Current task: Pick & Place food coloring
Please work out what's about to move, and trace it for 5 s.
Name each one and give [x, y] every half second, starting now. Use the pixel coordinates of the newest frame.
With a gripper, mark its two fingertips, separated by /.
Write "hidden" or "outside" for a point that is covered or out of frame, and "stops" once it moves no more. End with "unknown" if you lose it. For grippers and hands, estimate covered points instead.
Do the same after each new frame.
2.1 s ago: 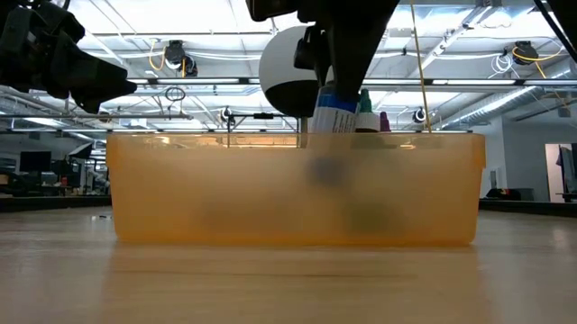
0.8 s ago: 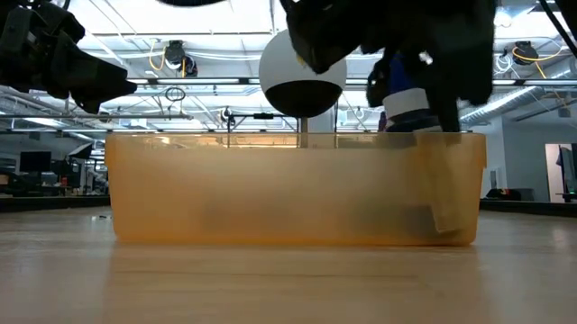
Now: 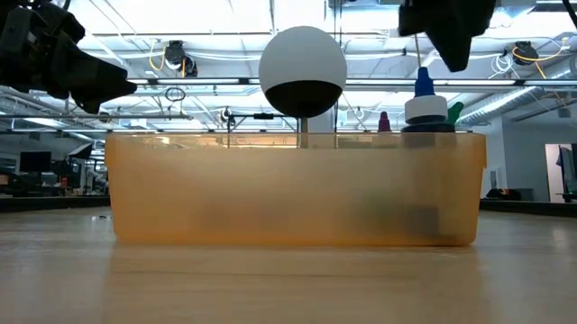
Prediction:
robot's right gripper: [466, 71]/[452, 90] outside outside outside outside outside outside outside outside outside outside

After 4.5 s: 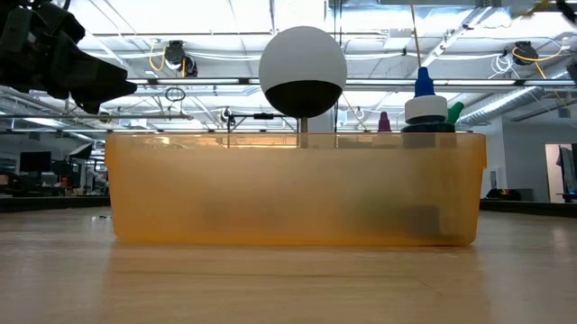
black food coloring bottle: hidden hidden [550, 185] [521, 103] [486, 29] [463, 8] [417, 13] [387, 15] [389, 9] [385, 5] [376, 5]
robot's left gripper: [140, 88]/[131, 77] [140, 88]/[131, 77] [140, 88]/[131, 77] [140, 88]/[131, 77] [142, 88]/[137, 85] [143, 73]/[139, 63] [158, 34]/[150, 17] [290, 20]/[299, 2] outside outside outside
robot's right gripper: outside outside [575, 240]/[567, 240] [501, 118]/[496, 123] [461, 25]/[452, 31] [445, 22]/[438, 28] [397, 18]/[391, 23] [368, 18]/[364, 22] [377, 10]/[370, 15] [369, 2]/[364, 7] [357, 15]/[353, 19]

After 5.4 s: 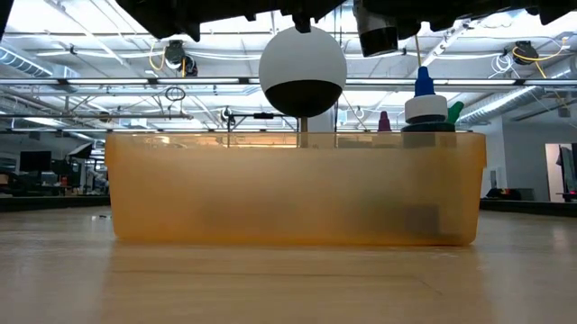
black food coloring bottle: [372, 7] [370, 9] [349, 5] [313, 38] [302, 99] [291, 159] stops
robot's left gripper: outside outside outside outside [293, 81]/[288, 73] [307, 114]/[303, 107] [290, 52]/[268, 8] [172, 57]/[146, 32] [141, 82]/[110, 62] [142, 88]/[111, 70] [144, 88]/[114, 70]
robot's right gripper: [355, 12]/[352, 16] [355, 13]/[351, 17] outside/[350, 18] outside/[350, 11] outside/[350, 10] outside/[350, 10] outside/[350, 11] [396, 13]/[381, 32] [465, 24]/[444, 41] [481, 59]/[458, 74] [481, 74]/[458, 89]

